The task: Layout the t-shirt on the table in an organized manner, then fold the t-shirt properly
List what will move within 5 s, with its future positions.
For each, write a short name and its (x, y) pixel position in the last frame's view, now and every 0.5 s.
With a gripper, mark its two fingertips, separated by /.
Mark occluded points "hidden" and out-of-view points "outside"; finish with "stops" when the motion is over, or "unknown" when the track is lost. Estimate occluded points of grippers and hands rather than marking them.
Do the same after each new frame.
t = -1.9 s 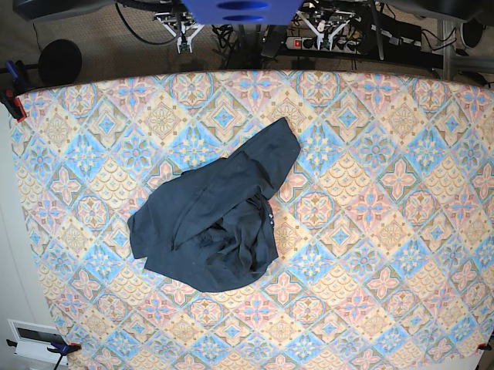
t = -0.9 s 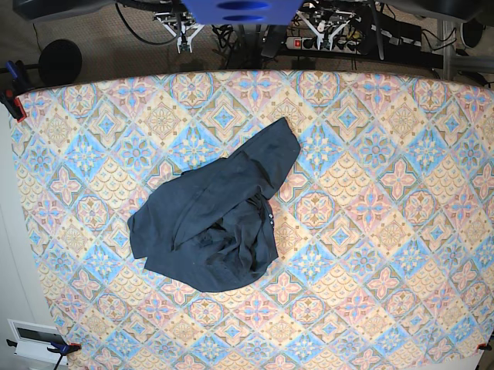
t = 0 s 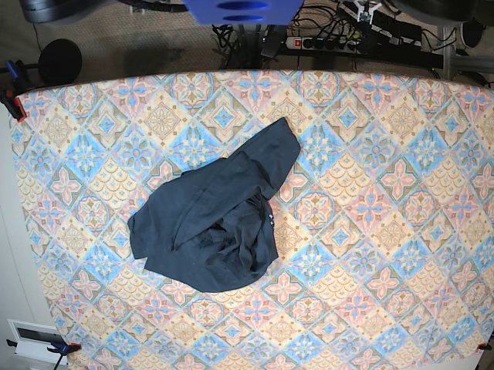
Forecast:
robot's left gripper: (362, 0)/(362, 0) (361, 10)/(361, 10) (349, 40)/(349, 40) (346, 79)/(346, 79) (353, 107)/(353, 107) (359, 123)/(355, 123) (341, 134)/(335, 133) (341, 133)/(335, 132) (341, 133)/(335, 132) (341, 104)/(335, 103) (340, 101)/(334, 100)
robot's right gripper: outside outside (128, 34)/(128, 34) (180, 62)/(180, 62) (230, 74)/(226, 80) (239, 79)/(234, 87) (235, 81)/(230, 89) (228, 80)/(224, 84) (227, 87)/(223, 92) (216, 76)/(211, 80) (179, 91)/(173, 94)

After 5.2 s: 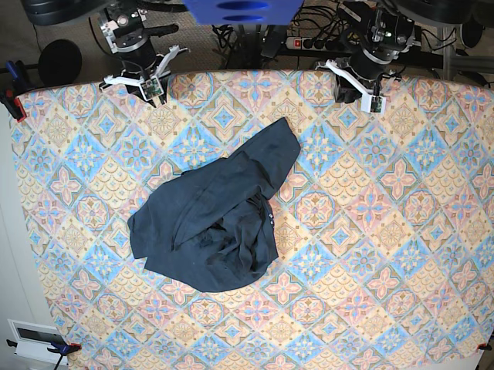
dark blue t-shirt: (217, 214) (217, 214) (217, 214) (216, 216) (237, 216) (360, 185) (354, 185) (348, 186) (342, 186) stops
robot's left gripper: (340, 102)/(334, 101) (343, 124)/(336, 123) (334, 147)/(321, 145) (290, 151)/(275, 147) (303, 194)/(302, 194) (466, 230)/(465, 231) (304, 219)/(303, 219) (266, 229)/(253, 226) (404, 195)/(392, 199) (402, 172)/(390, 176) (402, 169)/(390, 173)
robot's right gripper: (164, 98)/(158, 101) (214, 126)/(208, 129) (241, 128)/(229, 134) (240, 125)/(228, 131) (219, 135)/(207, 140) (237, 130)/(225, 137) (234, 120)/(222, 126) (215, 122)/(203, 127) (243, 163)/(231, 170) (241, 199)/(231, 205) (239, 193)/(223, 200)

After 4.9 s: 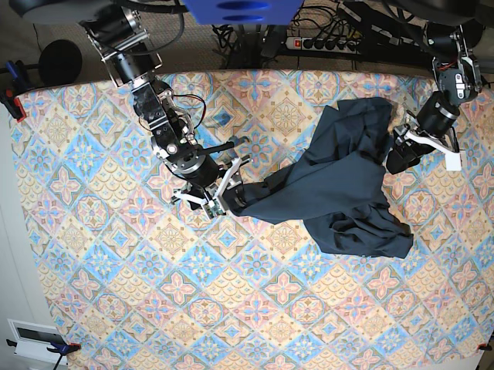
dark blue t-shirt: (342, 186) (342, 186) (342, 186) (339, 188) (288, 200) (216, 210) (204, 208) (192, 206) (226, 211) (263, 216) (263, 216)
robot's left gripper: (402, 169)/(390, 173) (402, 169)/(390, 173) (401, 169)/(390, 173) (401, 168)/(389, 172) (401, 168)/(389, 172) (396, 171)/(383, 175) (342, 203)/(326, 204) (285, 224)/(274, 229) (408, 246)/(407, 246) (484, 257)/(484, 257) (424, 199)/(418, 210)
robot's right gripper: (241, 200)/(225, 208) (230, 203)/(214, 210) (234, 194)/(220, 203) (222, 209)/(219, 211) (154, 233)/(153, 233) (38, 203)/(37, 202) (69, 198)/(55, 198) (103, 199)/(89, 202) (116, 197)/(101, 201) (148, 187)/(133, 193) (150, 189)/(135, 195)

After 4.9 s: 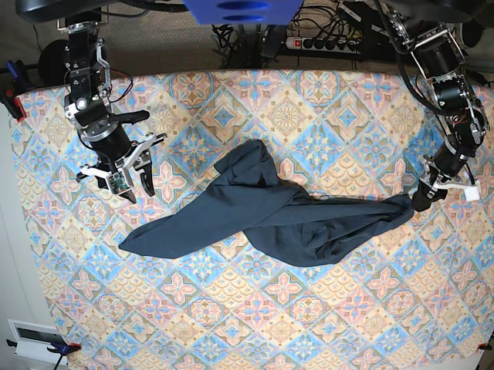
dark blue t-shirt: (263, 216) (263, 216) (263, 216) (263, 216) (259, 217) (246, 214) (217, 198) (203, 188) stops
robot's left gripper: (423, 205)/(419, 213) (402, 211)/(398, 223) (406, 216)/(406, 229) (406, 227)/(408, 240) (402, 268)/(402, 269) (217, 250)/(216, 250) (154, 170)/(153, 169) (215, 148)/(205, 137) (278, 183)/(266, 179) stops
robot's right gripper: (150, 190)/(136, 196) (150, 189)/(135, 195) (149, 190)/(134, 196) (149, 190)/(134, 196) (146, 175)/(131, 180) (137, 167)/(123, 172) (77, 184)/(62, 185) (117, 180)/(102, 186) (179, 157)/(166, 166) (197, 177)/(183, 186) (191, 173)/(178, 182)

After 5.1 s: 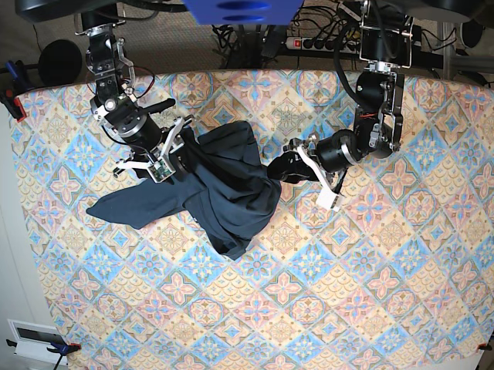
dark blue t-shirt: (203, 187) (203, 187) (203, 187) (201, 187) (187, 190) (114, 190) (83, 190) (82, 189) (94, 185) (102, 175) (99, 171)
robot's left gripper: (279, 181)/(267, 176) (279, 180)/(267, 176) (279, 180)/(267, 176) (278, 182)/(266, 177) (281, 177)/(269, 172) (262, 162)/(250, 155) (218, 142)/(206, 132) (201, 153)/(189, 143) (150, 169)/(138, 160) (153, 176)/(142, 167) (178, 171)/(167, 162)
robot's right gripper: (185, 169)/(172, 178) (186, 155)/(173, 163) (182, 156)/(171, 163) (166, 167)/(165, 167) (115, 199)/(114, 199) (6, 223)/(5, 223) outside outside (11, 260)/(10, 261) (26, 214)/(25, 214) (48, 220)/(37, 223)

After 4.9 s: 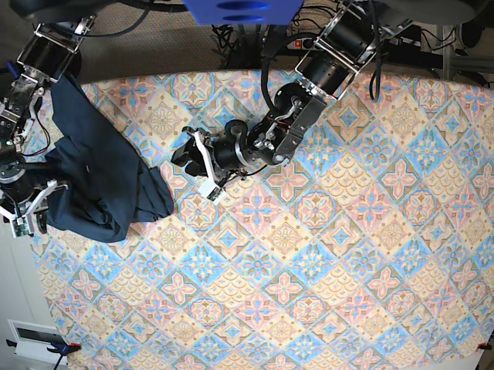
dark blue t-shirt: (101, 171) (90, 173) (111, 164) (121, 161) (123, 160) (131, 160) (144, 159) (147, 170) (148, 173) (148, 173) (161, 177)
robot's left gripper: (171, 171)/(160, 162) (187, 175)/(176, 166) (198, 177)/(187, 167) (214, 167)/(203, 156) (199, 151)/(188, 139) (205, 151)/(194, 139) (232, 134)/(222, 121) (239, 117)/(229, 104) (223, 123)/(213, 110) (224, 114)/(216, 102) (298, 177)/(297, 176)
robot's right gripper: (39, 226)/(29, 227) (106, 178)/(95, 183) (133, 155)/(124, 161) (199, 175)/(190, 185) (139, 164)/(129, 171) (142, 141)/(138, 143) (208, 149)/(205, 153) (197, 211)/(193, 214) (152, 183)/(147, 185) stops

